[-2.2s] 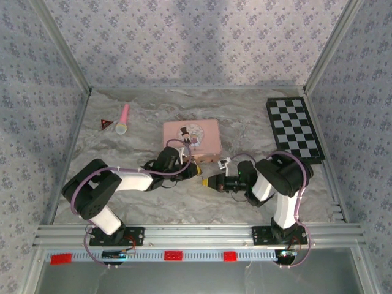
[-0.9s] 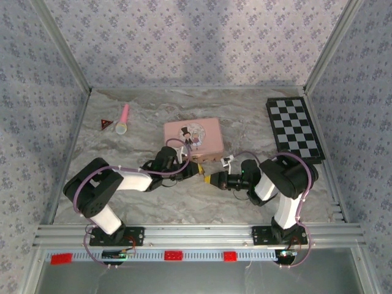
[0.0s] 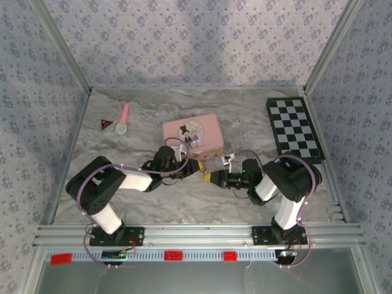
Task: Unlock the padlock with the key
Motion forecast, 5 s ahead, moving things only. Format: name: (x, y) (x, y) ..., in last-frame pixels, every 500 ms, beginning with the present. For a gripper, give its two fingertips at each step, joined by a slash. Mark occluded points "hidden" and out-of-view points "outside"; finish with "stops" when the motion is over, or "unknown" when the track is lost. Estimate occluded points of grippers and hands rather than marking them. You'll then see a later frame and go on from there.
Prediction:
small silver key: (205, 173) (205, 172) (206, 171) (206, 170) (207, 169) (208, 169) (208, 169) (209, 168) (209, 167) stops
robot's right gripper: (205, 177)/(205, 177) (206, 175)/(206, 175) (207, 174)/(207, 174) (208, 173)/(208, 173) (209, 172)/(209, 172) (210, 170)/(210, 170) (210, 168)/(210, 168) (209, 167)/(209, 167) (210, 166)/(210, 166) (212, 163)/(212, 163) (212, 162)/(212, 162)

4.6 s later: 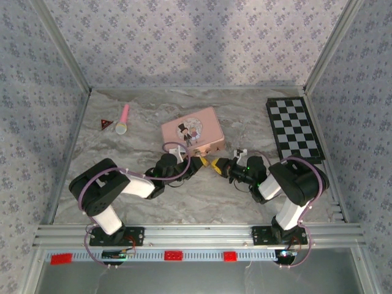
robot's right gripper: (212, 162)/(212, 162) (212, 161)/(212, 161) (213, 161)/(213, 164) (211, 169)/(213, 173) (211, 168)/(212, 170) (211, 167)/(211, 169) (211, 167)/(211, 169) (212, 169)/(213, 172) (212, 171)/(212, 172) (211, 170)/(212, 171) (211, 168)/(211, 168)

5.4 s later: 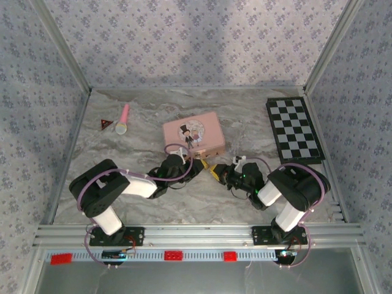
brass padlock: (204, 162) (198, 165) (194, 167) (193, 167) (193, 167) (193, 167) (192, 166) (192, 166) (192, 167) (194, 167) (195, 168)
small silver key: (209, 169) (203, 172) (198, 174) (197, 174) (197, 173) (197, 173) (197, 172) (197, 172) (197, 172) (198, 172) (201, 174)
robot's left gripper: (204, 165)/(205, 164) (198, 168)/(198, 167) (193, 168)/(193, 167) (192, 168)/(192, 167) (192, 168)/(192, 168) (192, 168)/(193, 168) stops
robot's right gripper: (211, 168)/(212, 169) (215, 158)/(220, 162) (207, 178)/(216, 170) (198, 184)/(204, 175) (198, 181)/(203, 174) (197, 177)/(201, 172) (198, 175)/(201, 171) (197, 174)/(200, 171) (198, 174)/(200, 172) (198, 174)/(199, 173) (200, 176)/(200, 175)

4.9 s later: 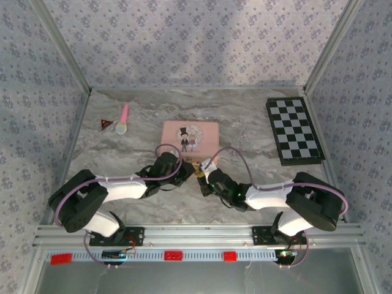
pink case with cartoon couple: (190, 143) (190, 143) (190, 143) (194, 140) (197, 136) stops
brass padlock: (195, 167) (195, 170) (197, 170) (206, 164) (211, 161) (207, 162) stops
small silver key: (201, 173) (200, 177) (202, 178) (214, 170) (215, 169) (210, 171) (208, 171) (208, 171) (207, 171) (205, 172) (203, 171)
robot's left gripper: (195, 169)/(195, 169) (194, 172)/(196, 169) (180, 168)/(189, 162) (152, 159)/(164, 152) (161, 158)/(173, 153) (168, 155)/(178, 150) (169, 153)/(179, 148) (170, 151)/(180, 146) (171, 150)/(181, 145) stops
robot's right gripper: (200, 176)/(200, 175) (199, 178)/(200, 178) (201, 178)/(202, 178) (213, 171)/(213, 171) (216, 169)/(216, 170) (209, 173)/(209, 173) (209, 168)/(214, 170) (211, 156)/(215, 157) (206, 159)/(210, 160) (203, 156)/(205, 156) (205, 154)/(205, 155)

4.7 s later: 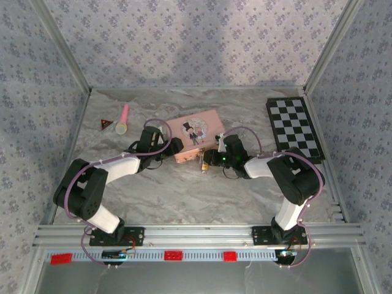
brass padlock: (204, 164) (205, 162) (206, 161) (208, 159) (210, 154) (214, 151) (218, 151) (227, 160) (230, 173) (232, 187) (230, 188)
small silver key: (204, 172) (202, 170) (203, 168) (204, 166) (205, 161) (208, 158) (211, 157) (221, 168) (226, 182) (228, 196) (227, 196)
robot's left gripper: (172, 150)/(182, 145) (175, 149)/(184, 143) (178, 150)/(187, 145) (179, 151)/(189, 145) (180, 152)/(190, 146) (180, 152)/(189, 146) (179, 153)/(189, 147) (171, 159)/(185, 156) (156, 158)/(172, 161) (152, 164)/(169, 167) (150, 164)/(167, 167)
robot's right gripper: (203, 156)/(204, 156) (206, 154)/(206, 154) (210, 153)/(210, 153) (213, 153)/(213, 153) (216, 149)/(217, 149) (220, 147)/(220, 147) (224, 147)/(224, 147) (233, 155)/(233, 155) (238, 172)/(238, 172) (236, 180)/(236, 180) (233, 181)/(233, 181)

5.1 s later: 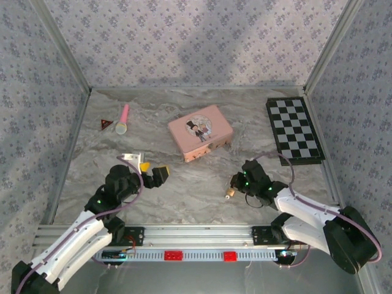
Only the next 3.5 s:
robot's left gripper: (150, 164)/(167, 166) (143, 163)/(161, 164) (127, 157)/(149, 153) (106, 139)/(130, 134) (97, 152)/(119, 146) (108, 144)/(130, 142) stops
robot's right gripper: (233, 180)/(233, 181) (231, 178)/(237, 180) (235, 162)/(249, 164) (261, 137)/(284, 141) (277, 146)/(300, 152) (269, 144)/(292, 148) (262, 143)/(283, 144) (265, 140)/(286, 142)

